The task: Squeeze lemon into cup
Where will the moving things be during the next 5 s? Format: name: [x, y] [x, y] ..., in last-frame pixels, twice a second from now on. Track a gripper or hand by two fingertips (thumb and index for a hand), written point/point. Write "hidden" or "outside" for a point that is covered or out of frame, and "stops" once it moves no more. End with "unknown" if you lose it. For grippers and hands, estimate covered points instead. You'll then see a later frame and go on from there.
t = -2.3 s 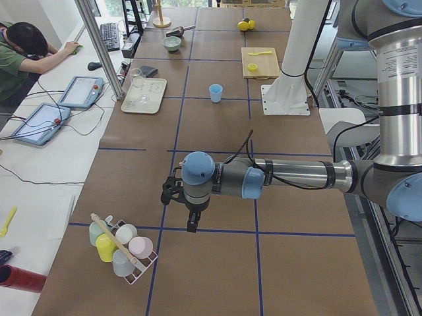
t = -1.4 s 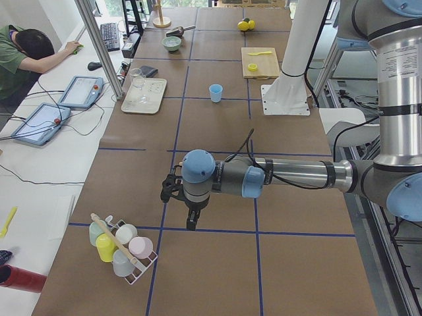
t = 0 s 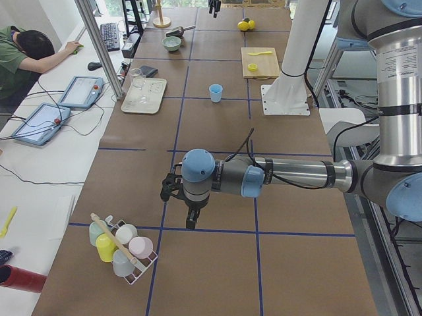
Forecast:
robot's right gripper: [216, 20]/[212, 17] [224, 32]/[222, 28] [234, 48]/[233, 42] [242, 63]/[242, 57] [251, 71]/[250, 63] [253, 71]/[252, 63] [254, 72]/[252, 64] [254, 73]/[252, 65] [254, 73]/[252, 67] [253, 72]/[252, 67] [253, 69]/[252, 64]

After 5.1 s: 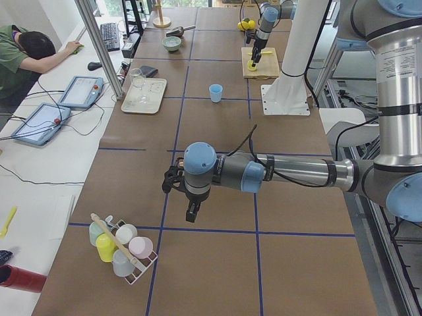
yellow lemon slices: [251, 65] [243, 66] [235, 68] [228, 70] [216, 76] hidden hidden hidden hidden hidden hidden
yellow lemon slice: [252, 67] [247, 71] [243, 74] [238, 78] stops
robot's left gripper: [193, 217]/[200, 195] [193, 218]/[200, 195] [193, 218]/[201, 196] [194, 220]/[201, 197] [195, 221]/[202, 198] [195, 222]/[202, 200] [196, 223]/[202, 200] [195, 222]/[202, 200] [192, 217]/[200, 195] [188, 213]/[200, 192] [172, 206]/[186, 187]
robot's right gripper: [253, 68]/[252, 64] [249, 65]/[249, 61] [244, 66]/[244, 63] [230, 73]/[231, 69] [217, 79]/[218, 75] [213, 84]/[214, 80] [214, 87]/[215, 79] [214, 86]/[215, 76] [203, 74]/[204, 65] [191, 49]/[189, 41] [199, 32]/[195, 24]

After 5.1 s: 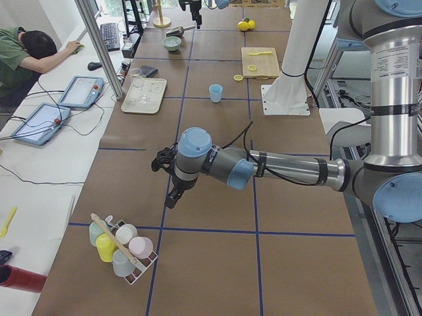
steel muddler with black tip: hidden [200, 165] [200, 165] [200, 165] [200, 165] [200, 165] [200, 165] [200, 165] [200, 165] [200, 158] [193, 136]
robot's left gripper: [171, 205]/[185, 186] [153, 178]/[170, 163] [167, 154]/[180, 139] [182, 160]/[190, 144] [182, 162]/[185, 153] [186, 167]/[189, 158] [189, 168]/[191, 159] [189, 169]/[191, 161] [189, 169]/[191, 163] [189, 162]/[190, 158] [184, 136]/[187, 132]
robot's right gripper: [200, 30]/[196, 22] [206, 12]/[205, 5] [212, 6]/outside [213, 5]/outside stops

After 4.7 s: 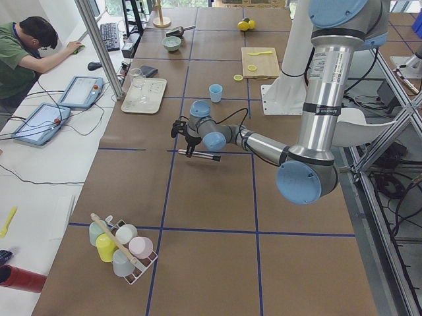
steel muddler with black tip: [199, 155] [191, 128] [191, 101] [193, 75] [208, 63] [211, 65] [211, 68] [212, 73] [214, 76] [214, 70] [209, 66]
robot's left gripper: [189, 156]/[190, 152] [181, 126]/[184, 122] [177, 93]/[182, 91] [187, 66]/[192, 65] [204, 55]/[209, 54] [207, 57]/[212, 56] [207, 59]/[212, 58] [208, 65]/[213, 63] [210, 71]/[214, 70] [211, 68]/[215, 66] [207, 55]/[211, 53]

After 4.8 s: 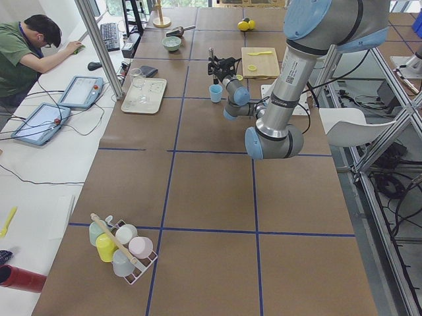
steel muddler with black tip: [214, 66] [203, 66] [193, 76] [184, 91] [185, 114] [189, 135] [194, 155] [196, 162] [196, 163] [196, 163] hidden
long stick with green handle: [90, 28] [90, 28] [90, 28] [90, 28] [90, 28] [91, 28] [91, 28] [92, 28] [92, 28] [92, 26] [83, 21]
robot's left gripper: [210, 59]/[214, 58] [199, 55]/[204, 53] [185, 64]/[189, 62] [173, 83]/[177, 81] [174, 112]/[177, 109] [182, 146]/[184, 142] [184, 163]/[186, 159] [185, 166]/[186, 160] [180, 162]/[186, 151] [153, 175]/[166, 164] [158, 213]/[170, 195]

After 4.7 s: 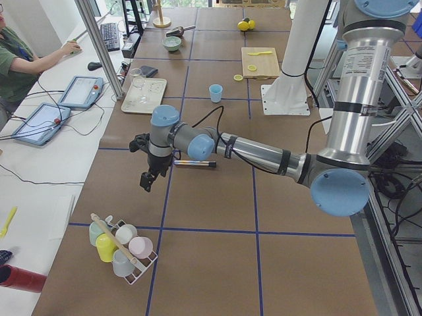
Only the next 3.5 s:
long stick with green handle: [92, 26] [79, 19] [66, 12] [56, 9] [49, 10] [43, 9] stops
human hand: [73, 42]/[80, 46] [71, 41]/[78, 46] [68, 41]/[76, 46] [65, 39]/[73, 44] [61, 38]/[68, 40] [57, 35]/[65, 38] [56, 33]/[64, 38] [54, 32]/[64, 38]
robot's left gripper: [149, 188]/[163, 175] [165, 221]/[175, 201] [185, 227]/[190, 204] [184, 226]/[190, 202] [182, 217]/[189, 194] stops

